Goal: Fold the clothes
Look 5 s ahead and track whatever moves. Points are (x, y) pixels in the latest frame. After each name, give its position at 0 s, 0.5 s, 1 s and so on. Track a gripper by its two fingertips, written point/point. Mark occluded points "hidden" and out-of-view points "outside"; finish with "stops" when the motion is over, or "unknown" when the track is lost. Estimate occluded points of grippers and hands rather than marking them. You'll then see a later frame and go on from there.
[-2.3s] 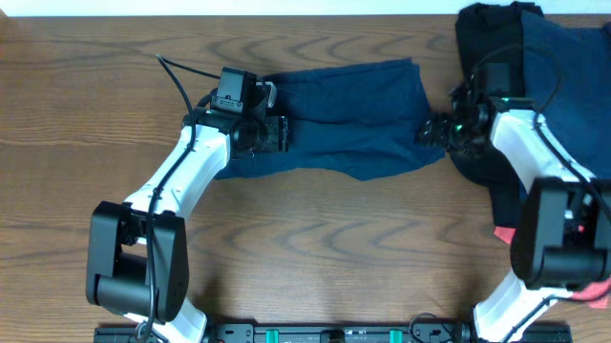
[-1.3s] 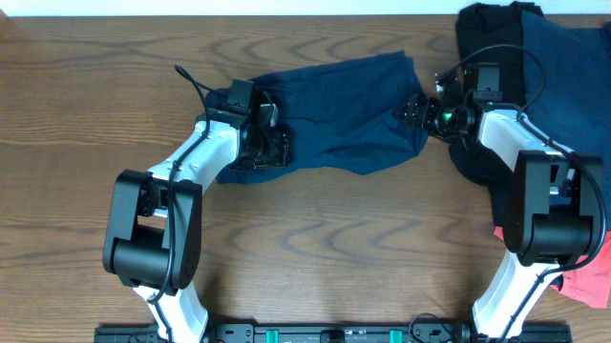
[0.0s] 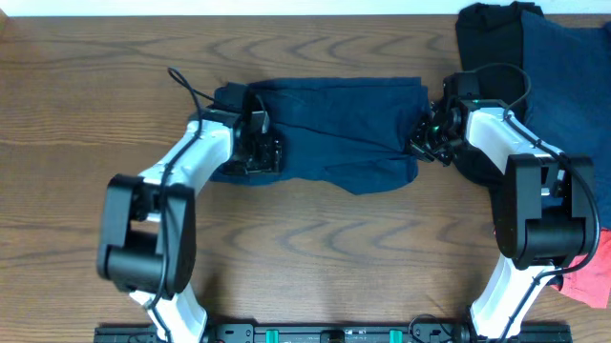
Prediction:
navy blue shorts: (320, 132) (320, 132) (320, 132) (316, 133) (299, 132) (294, 137) (292, 156) (303, 166) (317, 167) (333, 173) (340, 180)
robot's left gripper: (248, 161)/(280, 162) (181, 136)/(222, 127) (210, 148)/(241, 136) (223, 149)/(223, 148) (203, 134)/(204, 134) (200, 133)/(201, 133) (205, 133)/(206, 133) (242, 135)/(243, 135) (244, 137)/(245, 137) (308, 163)/(309, 163) (345, 184)/(346, 185)
robot's right gripper: (409, 152)/(409, 153) (408, 152)/(410, 153) (408, 152)/(410, 153) (403, 148)/(419, 158) (424, 116)/(424, 116) (321, 134)/(321, 134) (264, 188)/(264, 188) (294, 178)/(295, 178) (379, 177)/(380, 177) (381, 187)/(383, 187) (381, 188)/(382, 188)

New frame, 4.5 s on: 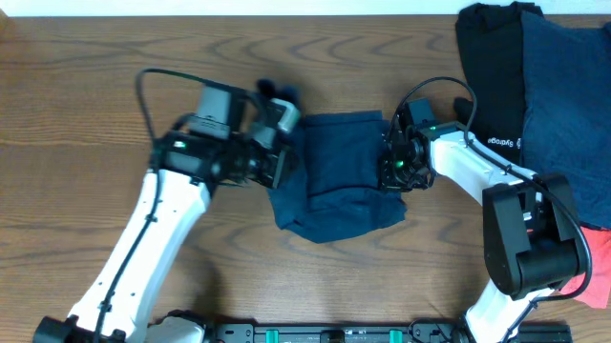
navy blue shorts: (332, 172) (340, 180) (346, 183) (350, 185) (352, 185) (357, 185) (361, 185) (363, 185) (362, 185) (308, 159) (186, 131)
robot's left gripper: (303, 160)/(304, 161) (344, 185)/(345, 185) (344, 173)/(362, 187) (280, 103)/(303, 113) (285, 125)/(304, 131) (280, 174)/(295, 176) (284, 188)/(303, 190) (286, 124)/(321, 135) (313, 159)/(336, 167) (274, 152)/(274, 152) (128, 129)/(129, 129)
robot's right gripper: (381, 187)/(383, 187) (381, 188)/(382, 188) (377, 192)/(394, 194) (429, 142)/(450, 146) (357, 175)/(370, 173) (376, 215)/(390, 214) (388, 174)/(407, 171) (398, 139)/(423, 136) (403, 139)/(431, 135) (404, 142)/(432, 139) (404, 144)/(432, 141)

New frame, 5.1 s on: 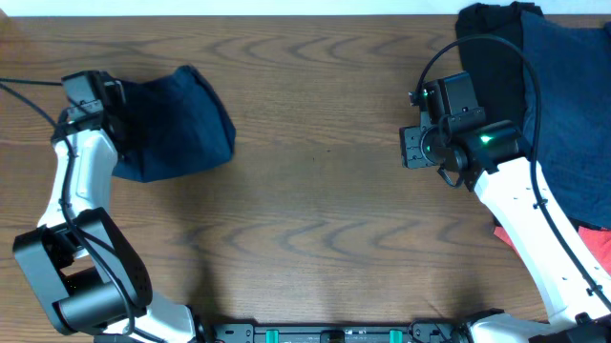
navy blue shorts: (162, 127) (150, 131) (148, 133) (145, 135) stops
robot's left gripper: (117, 130)/(118, 130) (78, 124)/(127, 114) (187, 89)/(227, 93) (191, 139)/(226, 136) (182, 134)/(223, 131) (189, 141)/(238, 144) (164, 168)/(225, 182) (167, 191)/(227, 198) stops
robot's right gripper: (405, 144)/(432, 141) (404, 143)/(432, 139) (403, 138)/(430, 135) (404, 139)/(431, 136) (402, 137)/(432, 134) (414, 104)/(465, 106) (456, 130)/(513, 137) (456, 181)/(511, 190) (454, 212)/(508, 222) (460, 204)/(516, 207) (446, 187)/(500, 182)

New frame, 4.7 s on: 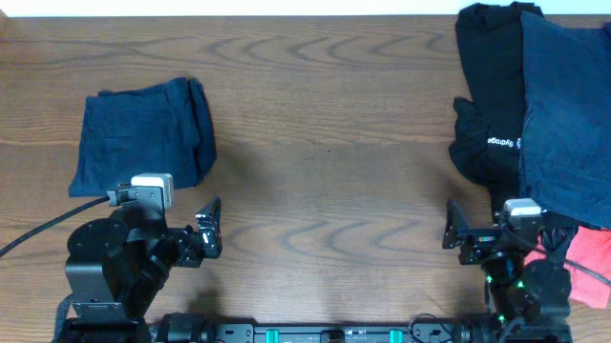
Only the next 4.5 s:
robot's left gripper: (167, 191)/(227, 198) (168, 191)/(227, 198) (168, 191)/(227, 198) (167, 191)/(227, 198) (170, 204)/(227, 210) (186, 204)/(236, 211) (184, 189)/(235, 198) stops
robot's right gripper: (450, 199)/(504, 197) (438, 193)/(491, 187) stops

